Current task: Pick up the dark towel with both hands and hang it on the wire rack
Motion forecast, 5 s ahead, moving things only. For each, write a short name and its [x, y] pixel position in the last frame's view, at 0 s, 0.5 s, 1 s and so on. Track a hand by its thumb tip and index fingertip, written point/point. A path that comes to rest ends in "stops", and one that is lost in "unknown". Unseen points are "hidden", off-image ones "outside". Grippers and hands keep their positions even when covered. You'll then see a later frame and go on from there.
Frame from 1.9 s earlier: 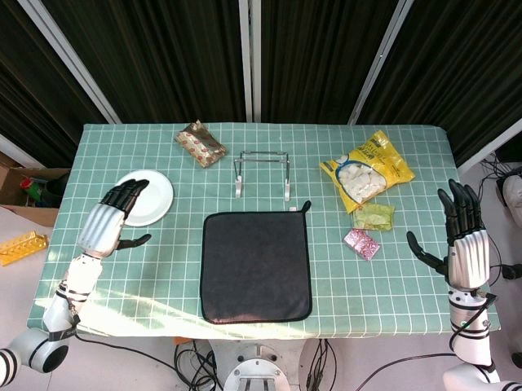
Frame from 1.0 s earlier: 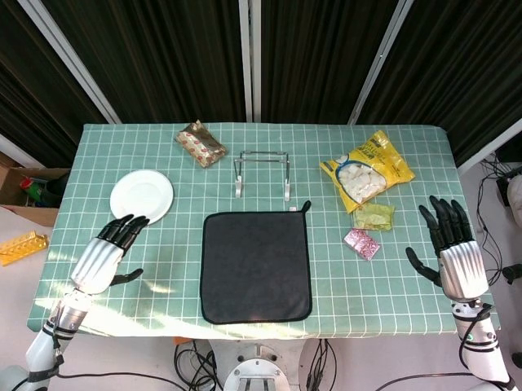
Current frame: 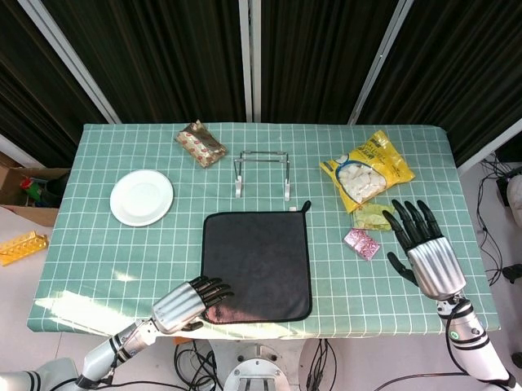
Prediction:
left robot hand: [202, 324]/[233, 294] [202, 325]/[228, 297] [203, 324]/[223, 299] [207, 318]/[219, 302] [211, 312]/[217, 302] [208, 308]/[214, 301] [206, 305]/[212, 298] [209, 298]/[213, 292] [209, 292]/[212, 285] [208, 288]/[211, 281] [207, 286]/[211, 280]
right robot hand: [389, 253]/[384, 211] [389, 253]/[384, 211] [389, 253]/[384, 212] [389, 253]/[385, 212] [389, 253]/[385, 212] [389, 254]/[384, 212] [383, 262]/[375, 221] [359, 293]/[344, 252] [331, 321]/[311, 286] [310, 328]/[290, 295] [295, 326]/[276, 299]

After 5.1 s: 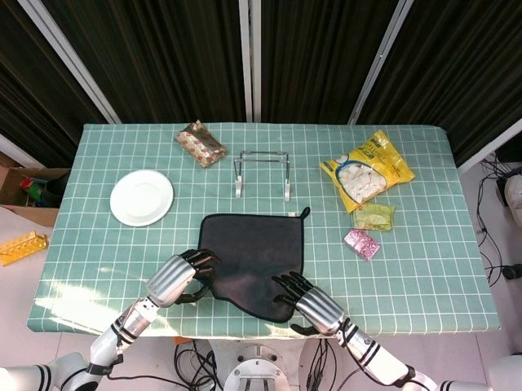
dark grey and blue towel: [252, 263] [251, 262] [251, 261] [251, 257] [250, 249] [250, 236] [252, 209] [256, 179] [254, 164] [254, 161] [251, 158]
left robot hand: [207, 286]/[210, 279] [205, 286]/[209, 279] [204, 284]/[208, 277] [204, 282]/[208, 274] [203, 274]/[207, 265] [209, 242]/[212, 232] [223, 197]/[226, 190] [219, 157]/[222, 149] [199, 142]/[202, 133] [194, 137]/[197, 128] [192, 127]/[195, 119]
right robot hand: [292, 326]/[274, 300] [285, 321]/[271, 300] [285, 313]/[277, 298] [288, 299]/[283, 289] [289, 281]/[284, 271] [289, 252]/[285, 242] [285, 201]/[281, 191] [291, 164]/[289, 155] [303, 151]/[301, 138] [303, 143]/[301, 131] [297, 134]/[295, 125]

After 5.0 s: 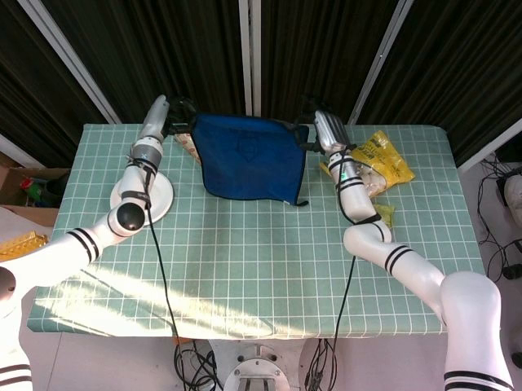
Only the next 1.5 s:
dark grey and blue towel: [251, 158] [253, 162] [254, 176] [254, 176]
left robot hand: [192, 127]/[195, 119] [194, 120]/[192, 109] [192, 88]/[169, 66] [167, 79]/[159, 58]
right robot hand: [297, 134]/[295, 125] [296, 134]/[299, 116] [289, 137]/[308, 84] [294, 147]/[308, 90]

